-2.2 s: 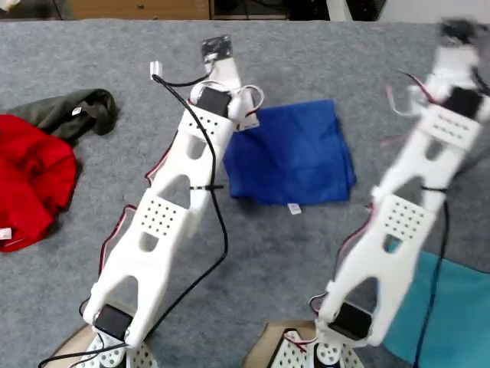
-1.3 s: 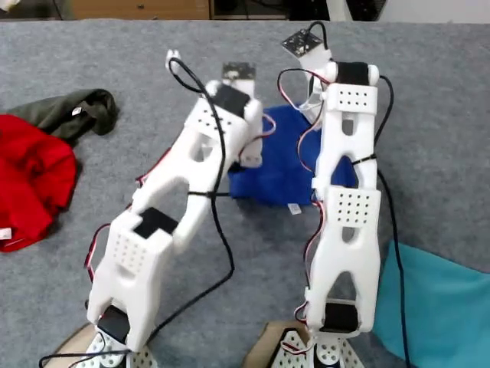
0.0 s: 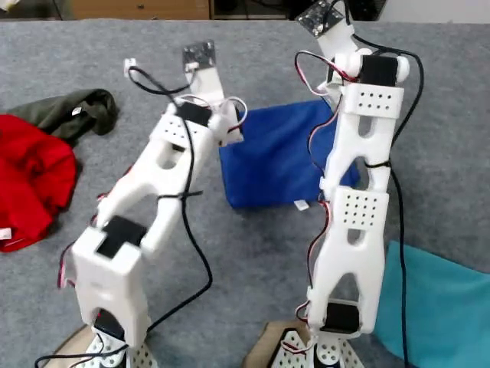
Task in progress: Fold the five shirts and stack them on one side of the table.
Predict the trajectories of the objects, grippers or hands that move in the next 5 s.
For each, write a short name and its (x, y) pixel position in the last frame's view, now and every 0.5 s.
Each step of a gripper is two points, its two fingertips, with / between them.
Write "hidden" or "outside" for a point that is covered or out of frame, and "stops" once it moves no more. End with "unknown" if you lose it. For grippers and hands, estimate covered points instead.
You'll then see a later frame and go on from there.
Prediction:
folded blue shirt: (289, 155) (289, 154) (289, 152) (289, 152) (289, 152) (289, 152) (290, 151) (290, 150) (291, 146) (297, 140) (350, 166)
left gripper: (227, 147)/(220, 148) (231, 146)/(224, 146) (230, 140)/(222, 140) (228, 134)/(218, 134) (228, 133)/(214, 132) (227, 133)/(210, 130) (228, 133)/(210, 130) (229, 133)/(211, 130) stops
right gripper: (329, 113)/(338, 111) (340, 145)/(349, 145) (340, 150)/(349, 151) (339, 137)/(350, 140) (330, 148)/(343, 159) (320, 160)/(337, 179) (313, 162)/(339, 183) (315, 164)/(340, 179) (326, 160)/(338, 166) (341, 146)/(349, 150) (391, 153)/(399, 158)

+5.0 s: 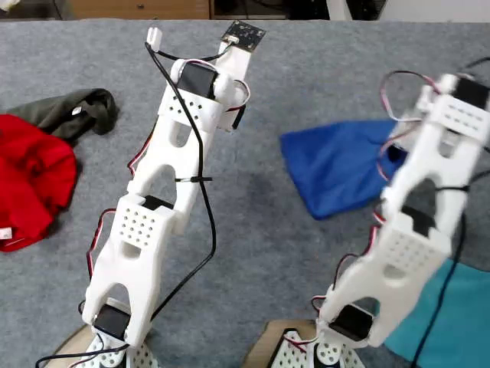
folded blue shirt: (350, 166) (398, 234) (442, 279) (449, 288) (451, 290) stops
red printed shirt: (24, 182) (24, 182) (24, 182) (24, 182) (24, 182) (24, 182) (25, 182) (27, 182) (81, 194) (147, 221) (153, 223)
left gripper: (232, 135)/(214, 130) (233, 135)/(214, 130) (239, 138)/(220, 133) (239, 139)/(220, 133) (165, 144)/(143, 145) (42, 153)/(15, 163) (14, 184)/(4, 192) (23, 190)/(17, 194) (137, 170)/(131, 174) (194, 208)/(190, 215) (84, 190)/(79, 197)
right gripper: (391, 153)/(399, 158) (453, 222)/(458, 229) (482, 301)/(484, 309) (487, 320)/(488, 328) (483, 306)/(487, 327) (477, 291)/(484, 318) (462, 249)/(478, 273) (450, 238)/(467, 261) (444, 234)/(462, 256) (393, 209)/(412, 227) (261, 178)/(287, 183)

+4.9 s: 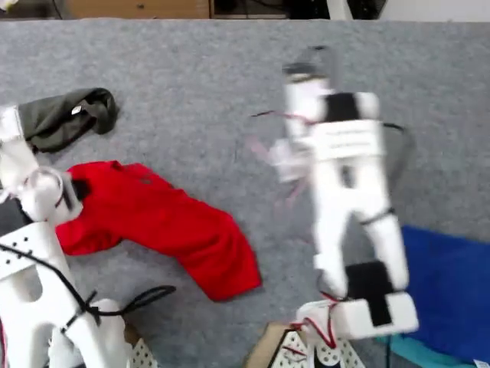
red printed shirt: (157, 222) (138, 227) (122, 232) (123, 226) (130, 202) (124, 182) (122, 195) stops
left gripper: (89, 185)/(84, 192) (64, 210)/(59, 217) (43, 229)/(37, 235) (48, 239)/(41, 244) (75, 239)/(58, 243) (116, 222)/(67, 230) (66, 247)/(24, 211) (44, 257)/(7, 205) (41, 258)/(6, 206) (40, 258)/(7, 206) (48, 251)/(20, 198)
right gripper: (279, 176)/(304, 180) (191, 186)/(218, 192) (121, 193)/(149, 201) (134, 198)/(145, 198) (137, 159)/(145, 155) (116, 120)/(125, 117) (114, 170)/(137, 163) (119, 186)/(145, 178) (128, 178)/(151, 173) (137, 179)/(152, 174) (158, 161)/(167, 157)

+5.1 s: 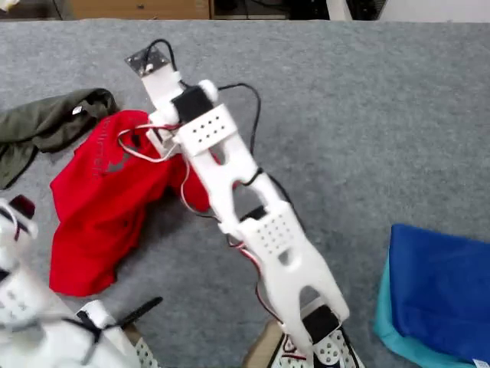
red printed shirt: (122, 195) (147, 202) (160, 206) (172, 210) (173, 212) (171, 212) (171, 212) (173, 199) (171, 188) stops
left gripper: (50, 249)/(23, 196) (42, 199)/(64, 159) (73, 215)/(79, 190) (103, 231)/(93, 222) (112, 232)/(99, 228) (114, 231)/(104, 228) (117, 236)/(108, 235) (119, 253)/(109, 253) (109, 234)/(118, 227) (94, 207)/(132, 191) (99, 199)/(132, 188)
right gripper: (163, 156)/(171, 152) (247, 190)/(255, 188) (268, 198)/(282, 198) (290, 205)/(309, 208) (274, 199)/(291, 201) (248, 190)/(262, 189) (224, 168)/(234, 165) (214, 111)/(223, 109) (211, 107)/(225, 105) (211, 141)/(232, 139) (223, 177)/(240, 173)

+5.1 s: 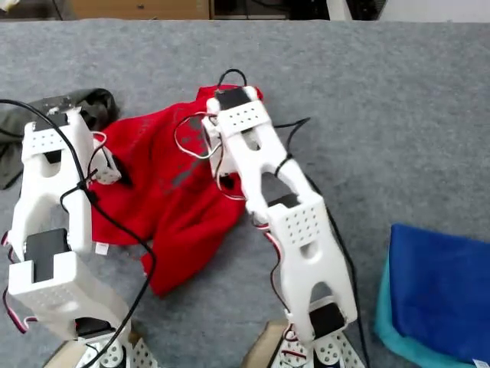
red printed shirt: (170, 188) (184, 206) (190, 219) (185, 219) (185, 217) (188, 212) (191, 208) (193, 199) (190, 200) (190, 201) (184, 206)
left gripper: (100, 197)/(132, 187) (110, 228)/(127, 224) (100, 246)/(108, 244) (74, 220)/(87, 209) (71, 196)/(89, 179) (83, 222)/(100, 212) (95, 247)/(111, 246) (108, 267)/(119, 269) (103, 235)/(122, 234) (108, 215)/(121, 214) (91, 233)/(101, 231)
right gripper: (226, 185)/(242, 179) (254, 221)/(264, 217) (273, 244)/(283, 240) (275, 221)/(293, 219) (274, 178)/(295, 179) (268, 142)/(284, 143) (262, 107)/(274, 106) (251, 70)/(261, 68) (245, 96)/(264, 97) (249, 136)/(264, 136) (248, 151)/(260, 149)

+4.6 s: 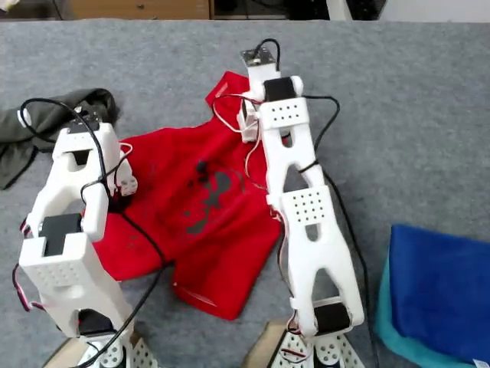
red printed shirt: (190, 201) (182, 207) (175, 216) (175, 216) (175, 216) (175, 216) (173, 215) (168, 209) (174, 209) (180, 210) (185, 210)
left gripper: (109, 212)/(120, 211) (87, 238)/(96, 236) (81, 275)/(91, 271) (58, 241)/(80, 230) (65, 193)/(100, 178) (83, 193)/(103, 189) (83, 183)/(91, 180) (70, 151)/(79, 147) (71, 154)/(86, 148) (71, 157)/(94, 150) (71, 159)/(102, 151)
right gripper: (250, 144)/(263, 143) (248, 153)/(259, 150) (250, 163)/(263, 159) (251, 152)/(299, 136) (254, 163)/(293, 142) (253, 162)/(293, 142) (250, 152)/(293, 136) (238, 160)/(272, 143) (256, 163)/(282, 151) (274, 165)/(292, 158) (292, 167)/(302, 165)

